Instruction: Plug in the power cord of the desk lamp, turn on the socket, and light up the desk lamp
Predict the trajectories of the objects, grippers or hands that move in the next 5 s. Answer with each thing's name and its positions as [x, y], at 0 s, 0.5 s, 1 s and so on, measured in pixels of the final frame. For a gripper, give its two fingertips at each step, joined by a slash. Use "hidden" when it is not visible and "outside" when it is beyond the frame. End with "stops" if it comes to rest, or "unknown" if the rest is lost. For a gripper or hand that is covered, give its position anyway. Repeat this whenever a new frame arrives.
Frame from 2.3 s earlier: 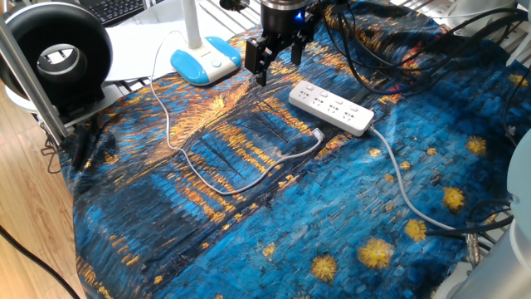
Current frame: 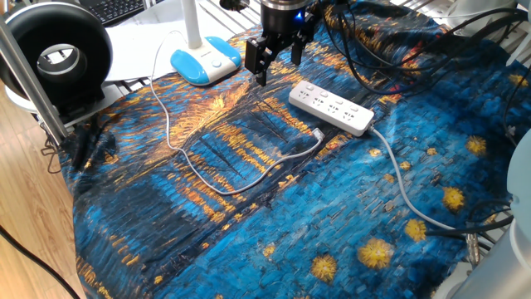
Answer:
gripper: [263, 84]/[295, 66] [263, 84]/[295, 66] [263, 84]/[295, 66] [279, 80]/[279, 79] [276, 74]/[277, 73] [279, 78]/[280, 77] [284, 95]/[284, 95] [291, 103]/[291, 102] [289, 101]/[289, 101] [289, 101]/[289, 100] [294, 111]/[294, 111]

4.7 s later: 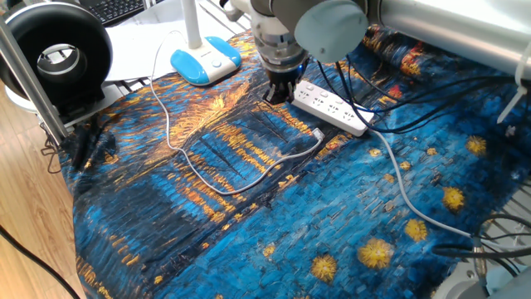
gripper: [290, 101]/[290, 100] [294, 113]/[294, 113] [294, 118]/[301, 108] [293, 128]/[304, 112] [297, 133]/[309, 116] [300, 132]/[313, 116] [302, 133]/[314, 117] [299, 135]/[311, 120] [302, 140]/[315, 124] [307, 147]/[321, 130] [306, 139]/[319, 123]

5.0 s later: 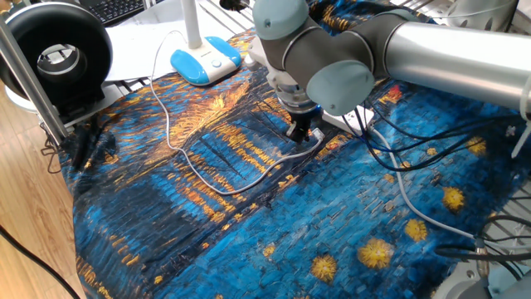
gripper: [307, 140]/[319, 124] [303, 134]/[315, 119] [297, 129]/[310, 113] [295, 125]/[307, 109] [296, 127]/[308, 111] [306, 134]/[318, 120] [309, 137]/[321, 122] [308, 137]/[320, 123] [308, 138]/[320, 125] [312, 139]/[323, 127] [314, 141]/[325, 128]

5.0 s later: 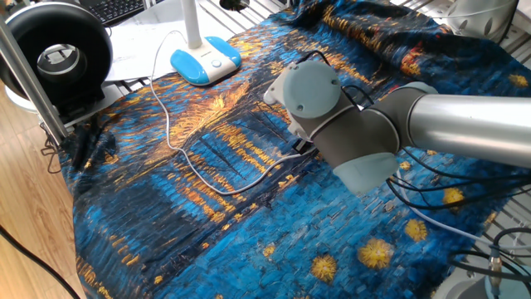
desk lamp power plug: hidden hidden hidden hidden hidden hidden hidden [332, 127] [337, 117] [332, 124] [330, 127]
gripper: [314, 141]/[325, 128] [315, 140]/[326, 129] [315, 141]/[326, 129] [316, 141]/[324, 133] [316, 143]/[325, 135] [319, 143]/[325, 137] [325, 139]/[326, 139] [331, 133]/[331, 133] [338, 118]/[338, 117] [328, 131]/[328, 131] [326, 135]/[326, 135]

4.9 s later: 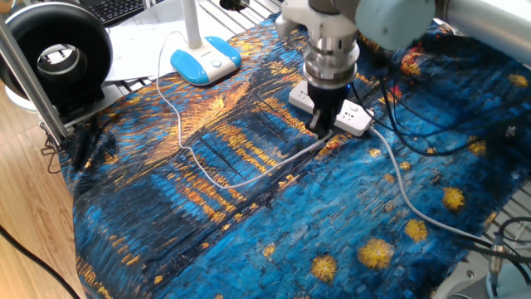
desk lamp power plug: [329, 130] [335, 118] [339, 108] [336, 114] [338, 105] [341, 102] [345, 99] [347, 98] [349, 100] stops
gripper: [326, 137]/[326, 137] [332, 122]/[332, 121] [338, 115]/[338, 115] [334, 124]/[334, 124] [337, 113]/[338, 112] [347, 99]/[347, 99] [349, 101]/[349, 100] [349, 101]/[349, 100] [352, 103]/[352, 103] [351, 108]/[351, 107] [352, 109]/[352, 108]

